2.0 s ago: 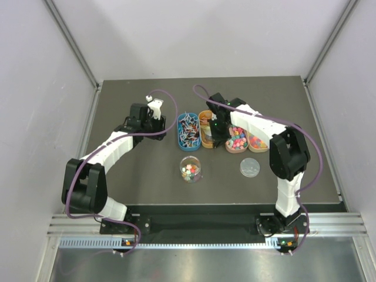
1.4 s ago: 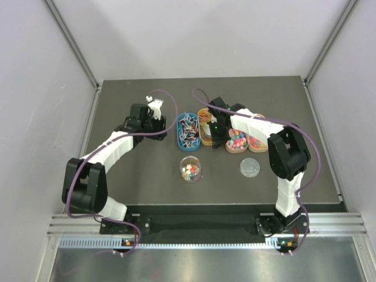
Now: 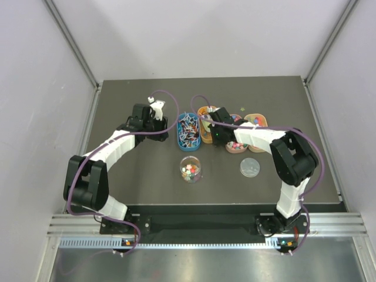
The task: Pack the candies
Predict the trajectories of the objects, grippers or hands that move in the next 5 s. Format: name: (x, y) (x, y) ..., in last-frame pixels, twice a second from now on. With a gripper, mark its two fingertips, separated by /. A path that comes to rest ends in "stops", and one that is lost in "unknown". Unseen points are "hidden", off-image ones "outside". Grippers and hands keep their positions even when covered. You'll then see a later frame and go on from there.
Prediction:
blue tray of lollipops: (189, 132) (189, 132) (189, 132) (189, 132) (189, 132) (189, 132) (189, 132) (189, 132) (197, 135) (201, 137) (201, 137)
orange tray of gummies: (209, 125) (209, 123) (209, 122) (209, 122) (209, 122) (209, 122) (210, 122) (210, 122) (220, 124) (225, 125) (225, 125)
pink tray of colourful candies: (235, 134) (235, 134) (235, 134) (235, 134) (235, 134) (235, 134) (235, 134) (235, 134) (243, 134) (248, 135) (248, 135)
beige tray of jelly candies: (257, 133) (257, 133) (257, 133) (257, 133) (257, 133) (257, 133) (258, 133) (258, 133) (266, 133) (270, 133) (271, 133)
metal scoop: (209, 125) (207, 136) (205, 146) (203, 163) (203, 169) (201, 162) (208, 142) (223, 113) (229, 106) (234, 107) (236, 108)
robot's left gripper: (160, 134)/(168, 136) (159, 134)/(166, 136) (146, 125)/(155, 127) (141, 120)/(150, 122) (141, 124)/(150, 126) (147, 127)/(154, 129) (158, 126)/(160, 127) (173, 123)/(173, 123) (187, 127)/(187, 127) (182, 136)/(182, 136) (194, 134)/(194, 134)
robot's right gripper: (214, 144)/(215, 144) (217, 139)/(219, 138) (227, 143)/(228, 141) (229, 168)/(229, 166) (231, 163)/(230, 161) (231, 153)/(230, 151) (230, 149)/(229, 147) (251, 119)/(252, 117) (253, 119)/(254, 117) (258, 125)/(259, 123) (259, 125)/(260, 123)

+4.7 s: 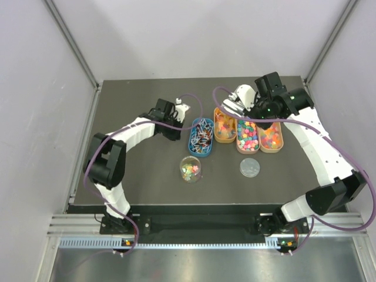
blue tray of lollipops: (201, 137) (201, 137) (202, 135) (203, 131) stops
metal scoop: (236, 108) (236, 108) (244, 112) (248, 112) (244, 113) (233, 115) (229, 114) (232, 110) (234, 113) (229, 129) (216, 132)
robot's left gripper: (180, 138)/(180, 139) (201, 135)/(201, 135) (208, 136)/(208, 136) (211, 127)/(211, 127) (208, 123)/(210, 125) (214, 96)/(214, 96) (227, 111)/(227, 111) (228, 109)/(228, 109) (218, 104)/(219, 105) (169, 114)/(169, 114) (179, 129)/(179, 129)
robot's right gripper: (259, 125)/(260, 123) (259, 125)/(261, 123) (267, 129)/(268, 127) (268, 129)/(270, 127) (266, 131)/(267, 130) (253, 127)/(254, 125) (246, 119)/(247, 117) (244, 108)/(245, 107) (238, 106)/(240, 104) (235, 119)/(237, 119) (211, 129)/(212, 129)

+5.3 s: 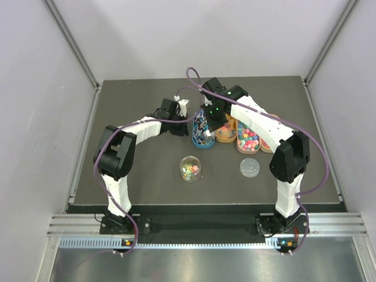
robot's left gripper: (188, 134)/(188, 134) (192, 141)/(192, 141) (193, 141)/(193, 141) (194, 141)/(194, 141) (194, 141)/(194, 141) (191, 132)/(191, 132) (202, 118)/(202, 118) (209, 130)/(209, 130) (168, 101)/(168, 101) (180, 136)/(180, 136) (192, 141)/(192, 141)
robot's right gripper: (210, 130)/(212, 130) (210, 137)/(211, 137) (215, 157)/(216, 157) (211, 154)/(213, 154) (213, 154)/(215, 153) (219, 156)/(221, 155) (220, 153)/(221, 153) (214, 133)/(215, 133) (221, 143)/(223, 143) (214, 146)/(216, 145) (211, 147)/(212, 146)

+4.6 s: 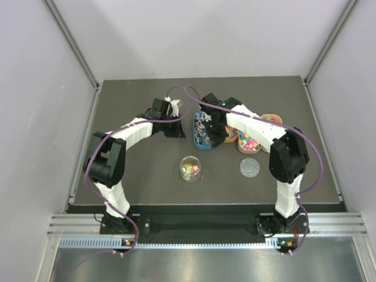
metal scoop: (209, 139) (205, 135) (205, 134) (204, 132) (203, 129) (202, 129) (203, 127) (204, 125) (205, 122) (206, 118) (207, 139)
robot's left gripper: (185, 137)/(185, 137) (193, 143)/(193, 143) (185, 101)/(185, 101) (205, 107)/(205, 107) (204, 108)/(204, 108) (204, 109)/(204, 109) (205, 108)/(205, 108) (202, 107)/(202, 107) (197, 105)/(197, 105) (178, 101)/(178, 101) (166, 110)/(166, 110)
robot's right gripper: (213, 147)/(215, 146) (210, 149)/(212, 148) (210, 150)/(211, 149) (210, 149)/(211, 149) (208, 149)/(209, 149) (207, 150)/(209, 150) (210, 152)/(212, 151) (211, 146)/(212, 146) (215, 147)/(216, 146) (218, 138)/(220, 137) (225, 148)/(226, 147)

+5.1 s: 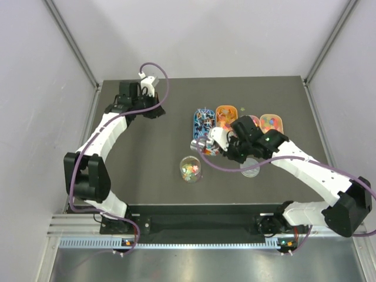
metal scoop: (207, 147) (207, 164) (207, 165) (207, 163) (199, 153) (190, 139) (191, 120) (198, 119) (199, 119) (224, 120) (268, 124)
robot's left gripper: (165, 112)/(165, 112) (163, 119)/(163, 119) (163, 121)/(163, 121) (166, 121)/(166, 121) (186, 132)/(186, 132) (189, 129)/(189, 129) (189, 124)/(189, 124) (190, 125)/(190, 125) (191, 122)/(191, 122) (191, 107)/(191, 107) (191, 104)/(191, 104)
robot's right gripper: (229, 158)/(230, 156) (234, 165)/(234, 163) (236, 158)/(235, 157) (236, 156)/(236, 154) (221, 142)/(221, 140) (212, 138)/(213, 136) (213, 125)/(214, 123) (208, 121)/(209, 119) (205, 121)/(206, 119) (215, 118)/(216, 117) (275, 131)/(277, 130)

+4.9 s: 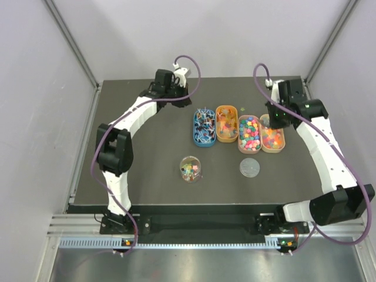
beige tray of jelly candies: (272, 133) (272, 133) (272, 133) (272, 133) (273, 133) (273, 132) (273, 131) (272, 130) (272, 129) (271, 127) (271, 126)
metal scoop: (267, 122) (280, 142) (279, 145) (276, 143) (273, 141) (272, 139) (272, 138) (272, 138) (272, 136) (272, 134) (272, 133)
robot's left gripper: (191, 102)/(191, 102) (189, 110)/(189, 110) (188, 114)/(188, 114) (188, 115)/(188, 115) (189, 116)/(189, 116) (189, 118)/(189, 118) (188, 123)/(188, 123) (191, 126)/(191, 126) (192, 131)/(192, 131) (190, 134)/(190, 134) (191, 135)/(191, 135)
robot's right gripper: (272, 125)/(274, 125) (287, 150)/(289, 150) (284, 151)/(286, 151) (281, 155)/(283, 155) (278, 149)/(280, 149) (277, 147)/(279, 148) (276, 146)/(278, 146) (277, 145)/(278, 145) (277, 144)/(278, 145) (277, 143)/(279, 143) (277, 140)/(278, 140)

